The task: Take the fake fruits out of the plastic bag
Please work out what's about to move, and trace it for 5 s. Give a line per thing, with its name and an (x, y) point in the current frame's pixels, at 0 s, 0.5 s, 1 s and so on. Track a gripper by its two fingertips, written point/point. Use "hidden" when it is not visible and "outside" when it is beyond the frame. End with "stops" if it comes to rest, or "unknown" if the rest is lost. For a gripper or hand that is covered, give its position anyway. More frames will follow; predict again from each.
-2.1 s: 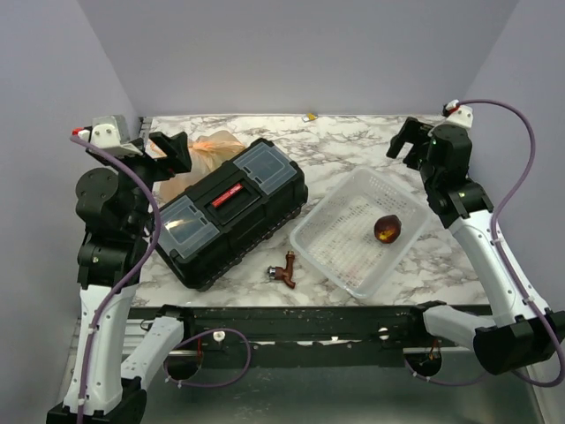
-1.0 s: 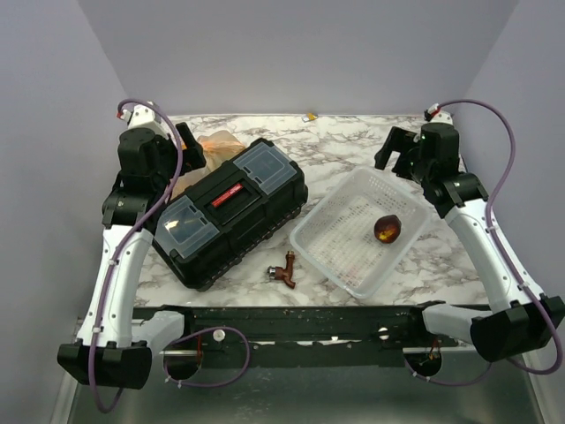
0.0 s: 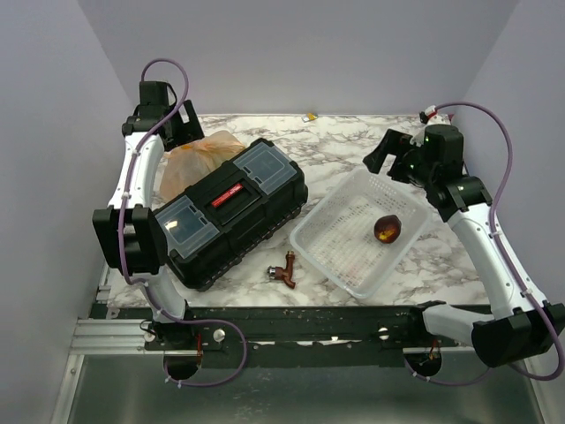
peach plastic bag: (200, 167) (200, 167) (200, 166) (212, 154) (230, 142) (286, 133) (321, 151) (329, 164) (332, 168) stops
robot's left gripper: (171, 146)/(199, 136) (180, 156)/(204, 148) (194, 160)/(204, 156) (202, 147)/(203, 147) (234, 117)/(234, 117) (281, 110)/(281, 110) (321, 126)/(321, 126) (321, 149)/(321, 149) (321, 158)/(325, 155) (321, 158)/(326, 154) (329, 161)/(329, 161)
robot's right gripper: (366, 159)/(394, 166) (350, 181)/(375, 188) (348, 177)/(373, 187) (347, 181)/(374, 192) (346, 177)/(373, 188) (346, 176)/(373, 186) (345, 173)/(372, 183) (343, 152)/(368, 162) (335, 135)/(353, 142) (333, 150)/(349, 155) (338, 151)/(344, 152)

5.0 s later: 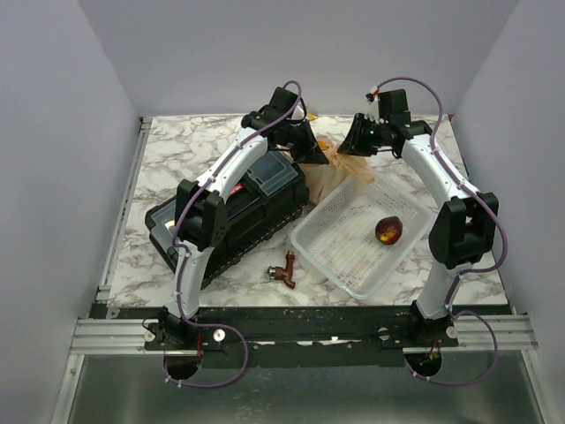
robot's left gripper: (328, 162)/(328, 162) (322, 165)/(322, 165) (316, 169)/(316, 169) (310, 161)/(332, 152) (318, 148)/(336, 143) (321, 152)/(331, 149) (317, 157)/(317, 157) (317, 163)/(317, 163) (321, 165)/(321, 165) stops
robot's right gripper: (339, 151)/(344, 152) (351, 145)/(351, 145) (359, 140)/(359, 140) (354, 144)/(354, 144) (355, 144)/(355, 144) (355, 144)/(355, 144) (361, 135)/(361, 135) (365, 132)/(371, 137) (339, 139)/(353, 147) (345, 144)/(357, 151) (352, 137)/(352, 137)

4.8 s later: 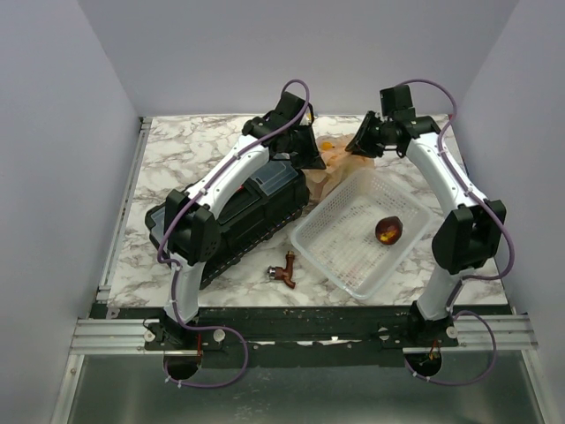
robot's left gripper: (325, 166)/(325, 166) (324, 169)/(324, 169) (317, 150)/(325, 148) (315, 144)/(337, 139) (327, 151)/(343, 148) (324, 161)/(343, 158) (327, 167)/(328, 167) (315, 167)/(315, 167) (315, 169)/(315, 169) stops
robot's right gripper: (347, 149)/(352, 152) (366, 121)/(366, 121) (359, 130)/(359, 130) (359, 141)/(359, 141) (358, 140)/(358, 140) (358, 140)/(358, 140) (359, 140)/(359, 140) (365, 130)/(365, 130) (362, 121)/(382, 136) (331, 137)/(361, 135) (358, 117)/(361, 117)

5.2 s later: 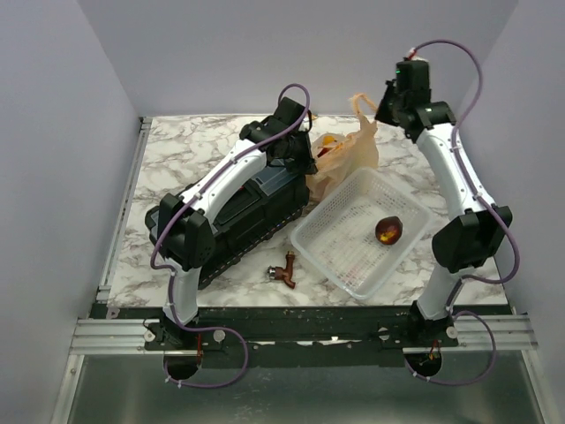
robot's left gripper: (317, 172)/(317, 172) (318, 169)/(318, 169) (322, 167)/(322, 167) (314, 170)/(322, 168) (288, 163)/(309, 158) (291, 156)/(315, 152) (295, 159)/(318, 154) (298, 161)/(324, 158) (315, 156)/(335, 160) (318, 147)/(330, 148) (311, 156)/(311, 156)
robot's right gripper: (380, 113)/(380, 113) (377, 129)/(386, 138) (349, 144)/(363, 154) (339, 148)/(343, 150) (339, 144)/(353, 149) (356, 138)/(367, 146) (359, 130)/(360, 130) (334, 134)/(334, 134) (325, 138)/(325, 139) (322, 134)/(322, 135) (321, 110)/(332, 121)

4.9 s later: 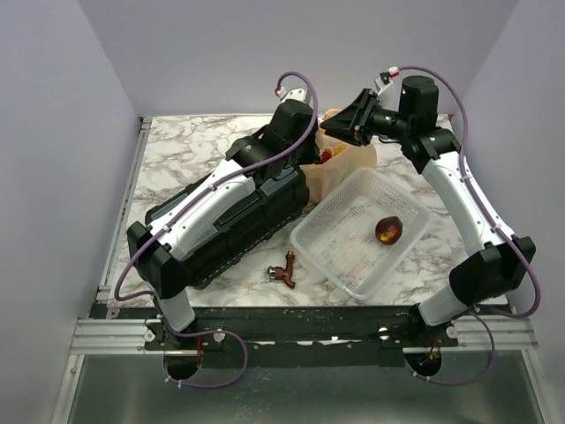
peach plastic bag: (338, 159) (338, 158) (338, 159) (338, 158) (342, 146) (341, 137) (343, 145) (343, 153) (341, 159) (341, 164) (340, 171)
robot's left gripper: (318, 150)/(318, 150) (314, 160)/(314, 160) (317, 172)/(317, 172) (315, 172)/(315, 172) (310, 167)/(310, 167) (296, 136)/(296, 136) (302, 161)/(302, 161) (314, 170)/(314, 170) (320, 176)/(320, 176) (324, 183)/(324, 183) (320, 190)/(320, 190)
robot's right gripper: (321, 125)/(325, 132) (328, 104)/(351, 106) (328, 124)/(351, 109) (332, 119)/(346, 110) (369, 89)/(369, 89) (380, 52)/(380, 52) (394, 83)/(398, 85) (387, 102)/(415, 115) (358, 140)/(382, 155) (365, 175)/(365, 175) (369, 193)/(375, 196)

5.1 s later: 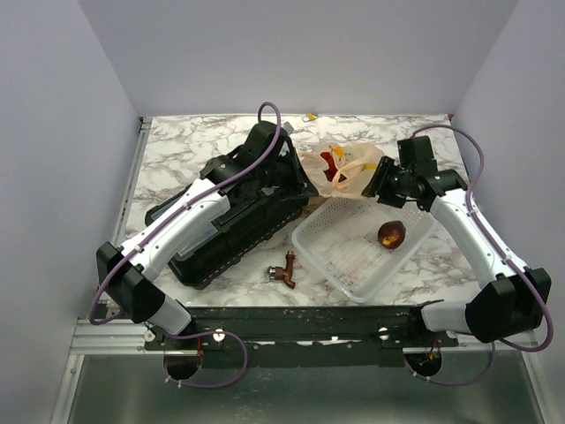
peach plastic bag: (340, 172) (340, 171) (340, 173) (338, 175) (339, 174) (347, 168) (352, 169) stops
robot's left gripper: (318, 192)/(318, 192) (314, 195)/(314, 195) (313, 197)/(313, 197) (313, 199)/(313, 199) (314, 199)/(314, 199) (312, 205)/(312, 205) (308, 204)/(318, 201) (302, 175)/(331, 166) (319, 166)/(327, 162) (301, 186)/(301, 186) (309, 175)/(309, 175)
robot's right gripper: (364, 192)/(379, 199) (358, 153)/(386, 149) (341, 166)/(359, 139) (349, 180)/(362, 149) (340, 154)/(340, 153) (397, 126)/(397, 126) (417, 160)/(417, 160) (411, 155)/(411, 155) (419, 158)/(419, 158) (436, 170)/(438, 171) (425, 120)/(455, 138)

